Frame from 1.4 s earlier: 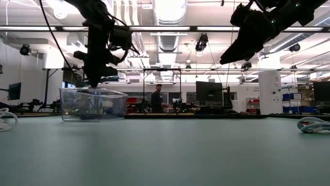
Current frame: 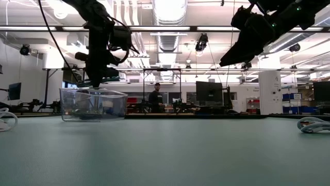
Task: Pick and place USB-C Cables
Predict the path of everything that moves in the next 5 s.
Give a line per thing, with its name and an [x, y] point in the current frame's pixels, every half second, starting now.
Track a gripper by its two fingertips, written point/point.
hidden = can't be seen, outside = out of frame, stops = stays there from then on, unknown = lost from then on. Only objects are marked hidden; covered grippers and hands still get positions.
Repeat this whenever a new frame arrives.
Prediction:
teal coiled USB-C cable: [97, 82] [97, 83] [97, 84] [96, 86] [96, 90] [96, 93] [96, 96] [96, 96] [96, 97] [96, 100] [96, 102]
robot's left gripper: [95, 87]/[95, 87] [94, 89]/[94, 89] [93, 89]/[94, 89] [93, 90]/[93, 91] [93, 97]/[93, 97] [94, 98]/[94, 98] [92, 99]/[93, 99] [93, 100]/[93, 100] [93, 100]/[93, 100] [93, 105]/[93, 105] [94, 104]/[95, 105]
robot's right gripper: [217, 53]/[216, 57] [217, 53]/[216, 57] [217, 54]/[215, 57] [217, 54]/[215, 57] [217, 54]/[216, 57] [217, 54]/[216, 57] [211, 41]/[210, 46] [207, 25]/[206, 29] [210, 38]/[209, 40] stops

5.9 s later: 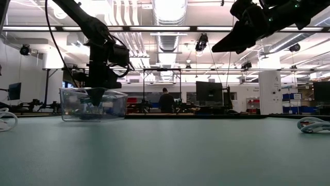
pale blue coiled USB-C cable: [320, 125] [320, 125] [320, 125] [320, 125] [320, 125] [320, 125] [320, 125] [320, 125] [316, 123] [290, 104] [228, 54]
robot's left gripper: [95, 104]/[96, 104] [96, 104]/[97, 104] [96, 104]/[98, 105] [99, 93]/[104, 94] [120, 64]/[124, 63] [135, 50]/[136, 47] [135, 50]/[137, 47] [135, 50]/[137, 48] [135, 50]/[137, 47] [139, 43]/[141, 40] [148, 29]/[149, 24]
robot's right gripper: [210, 40]/[209, 42] [210, 40]/[209, 42] [210, 41]/[209, 42] [210, 40]/[210, 42] [216, 46]/[215, 48] [260, 28]/[257, 34] [326, 93]/[324, 94] outside outside [291, 109]/[290, 109] [215, 50]/[215, 50]

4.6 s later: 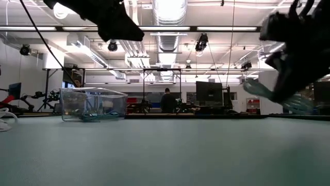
pale blue coiled USB-C cable: [279, 97] [216, 43] [199, 13] [193, 10] [191, 11] [192, 12] [190, 11] [188, 10] [173, 18] [156, 28] [127, 47]
robot's left gripper: [141, 39]/[143, 35] [149, 25]/[150, 19] [159, 10]/[159, 3] outside outside outside outside outside [181, 2]/[181, 1] [162, 20]/[163, 19] [134, 44]/[134, 44]
robot's right gripper: [272, 97]/[271, 97] [206, 35]/[206, 35] outside outside outside outside outside/[184, 3] [189, 1]/[184, 12] [200, 18]/[197, 27] [207, 15]/[205, 23] [206, 24]/[205, 30]

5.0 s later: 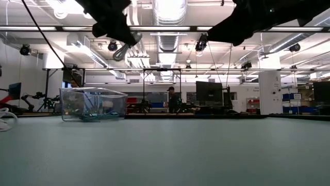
pale blue coiled USB-C cable: [127, 47] [109, 57] [106, 70] [103, 83] [100, 96] [99, 103] [98, 109] [97, 114] stops
robot's left gripper: [134, 44]/[134, 44] [115, 57]/[116, 57] [106, 83]/[107, 83] [100, 93]/[101, 94] [101, 96]/[102, 96] [100, 100]/[100, 100] [98, 103]/[99, 104] [98, 103]/[100, 104] [106, 87]/[108, 87] [117, 67]/[118, 67] [111, 55]/[112, 52]
robot's right gripper: [206, 24]/[205, 30] [207, 27]/[206, 32] [207, 27]/[206, 32] [207, 29]/[206, 34] stops

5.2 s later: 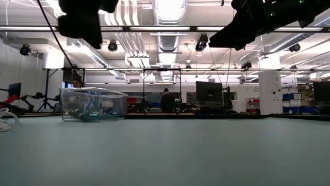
white coiled USB-C cable: [4, 120] [4, 120] [4, 120] [4, 120] [4, 120] [5, 120] [6, 120] [31, 75] [89, 41] [108, 55] [105, 71]
robot's left gripper: [99, 48]/[100, 44] [51, 36]/[53, 30] outside outside outside outside outside [24, 84]/[24, 83] [103, 35]/[104, 34] [111, 58]/[111, 58] [108, 74]/[109, 74]

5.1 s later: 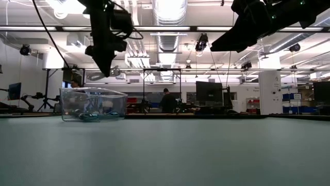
white coiled USB-C cable: [104, 74] [102, 88] [102, 95] [102, 103] [102, 104] [102, 105] [101, 108] [100, 111] stops
robot's left gripper: [106, 76]/[107, 76] [104, 89]/[104, 89] [103, 100]/[103, 101] [102, 104]/[103, 105] [103, 104]/[104, 105] [103, 105]/[104, 105] [102, 105]/[103, 105] [98, 96]/[102, 97] [113, 59]/[115, 59] [101, 52]/[101, 52] [91, 57]/[91, 57]
robot's right gripper: [209, 36]/[208, 41] [210, 38]/[208, 42] [210, 40]/[209, 44] [210, 40]/[209, 44] [210, 40]/[209, 44] [210, 40]/[209, 44] [210, 40]/[209, 44] [211, 41]/[209, 45] [216, 52]/[214, 54] [228, 52]/[225, 55] [245, 39]/[241, 44]

